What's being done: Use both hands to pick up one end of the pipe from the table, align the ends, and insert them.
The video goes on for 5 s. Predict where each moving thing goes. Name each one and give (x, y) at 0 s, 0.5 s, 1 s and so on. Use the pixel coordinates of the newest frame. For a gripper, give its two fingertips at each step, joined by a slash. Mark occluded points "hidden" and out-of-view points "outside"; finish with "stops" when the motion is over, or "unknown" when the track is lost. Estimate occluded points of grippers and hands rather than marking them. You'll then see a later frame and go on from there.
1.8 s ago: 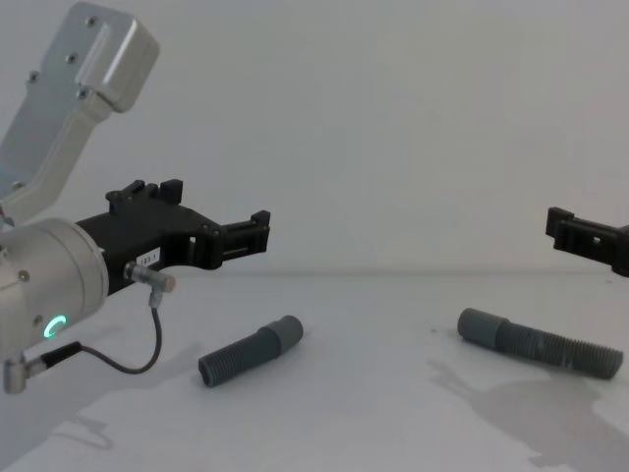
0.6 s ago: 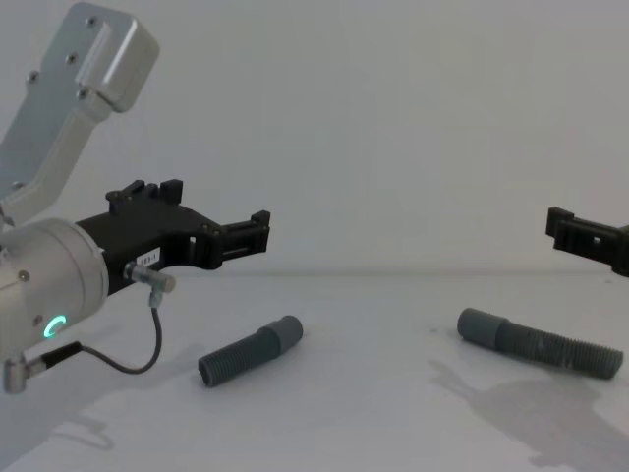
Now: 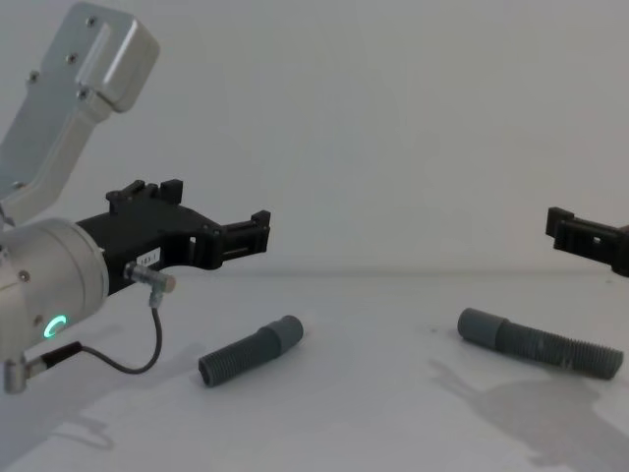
robot's left gripper: (181, 188)/(264, 220) (196, 179)/(277, 209) (234, 195)/(306, 221) (233, 237)/(298, 261) (233, 267)/(297, 291) (239, 297)/(303, 322) (236, 318)/(300, 344) (234, 326)/(297, 353) (235, 332)/(297, 362) (237, 335)/(297, 365) (250, 342)/(285, 360)

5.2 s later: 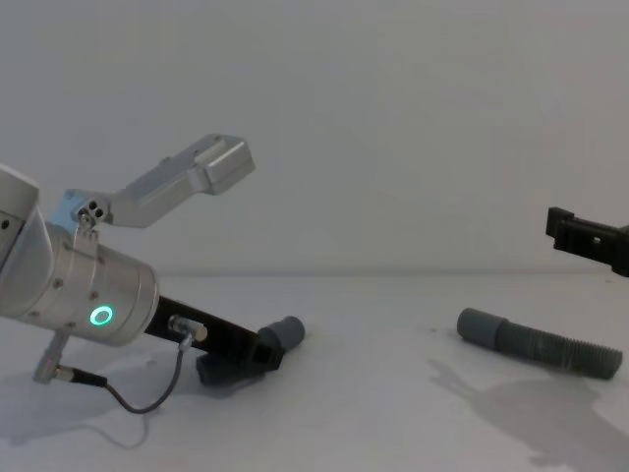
gray corrugated pipe with white connector: (255, 349) (257, 348) (278, 330) (315, 298) (346, 275) (361, 266) (377, 258) (389, 251) stops
robot's left gripper: (254, 345)/(278, 357) (256, 346)/(275, 356) (275, 330)/(293, 340) (313, 296)/(328, 308) (345, 271)/(357, 286) (373, 255)/(380, 274) (380, 251)/(383, 272) stops
robot's right gripper: (552, 215)/outside (552, 215)/outside (552, 215)/outside (552, 216)/outside (553, 216)/outside (574, 230)/outside (588, 241)/outside (534, 251)/(603, 224) (485, 267)/(543, 246) (487, 279)/(540, 247) (514, 307)/(550, 261)

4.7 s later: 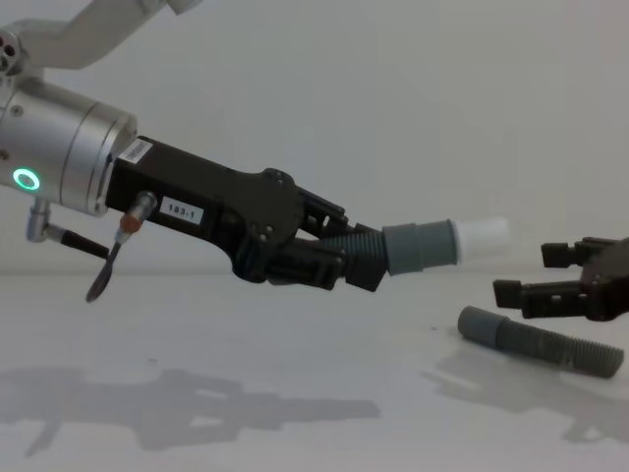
robot's right gripper: (496, 288)/(543, 249) (524, 314)/(556, 266) (516, 319)/(552, 274) (495, 321)/(535, 283) (487, 322)/(526, 292) (488, 324)/(525, 299) (489, 336)/(524, 309) (490, 346)/(524, 317) (492, 346)/(522, 320) (500, 339)/(515, 326) (505, 336)/(513, 329)

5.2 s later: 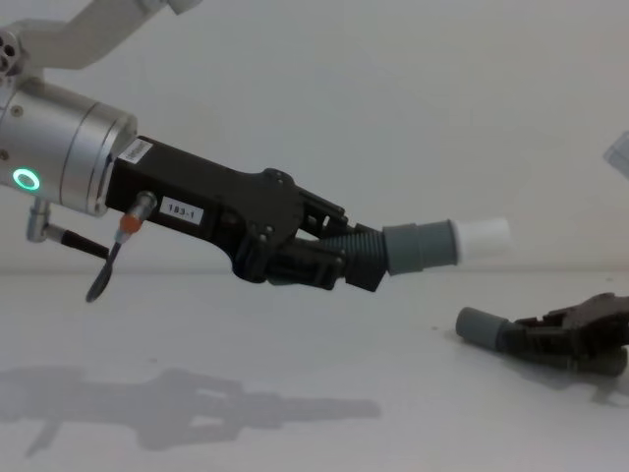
gray corrugated pipe with gray socket: (541, 345) (576, 322) (614, 287) (614, 256) (613, 224) (610, 203) (607, 199) (604, 203) (603, 206) stops
robot's right gripper: (508, 336)/(516, 329) (546, 321)/(551, 310) (620, 291)/(620, 275) outside/(627, 225) (623, 223)/(610, 202) (615, 205)/(600, 185) (611, 204)/(594, 183) (606, 209)/(589, 189) (602, 211)/(586, 190) (602, 215)/(587, 194) (594, 216)/(579, 196)

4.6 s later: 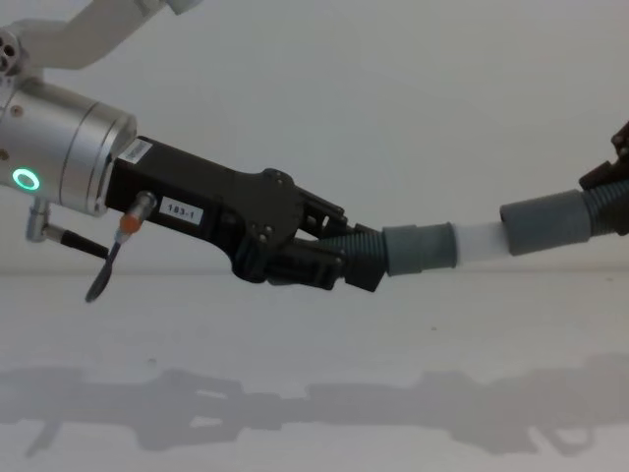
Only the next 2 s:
robot's right gripper: (602, 215)/(586, 195) (591, 216)/(577, 196) (587, 217)/(572, 197) (590, 223)/(575, 203) (589, 224)/(574, 205)

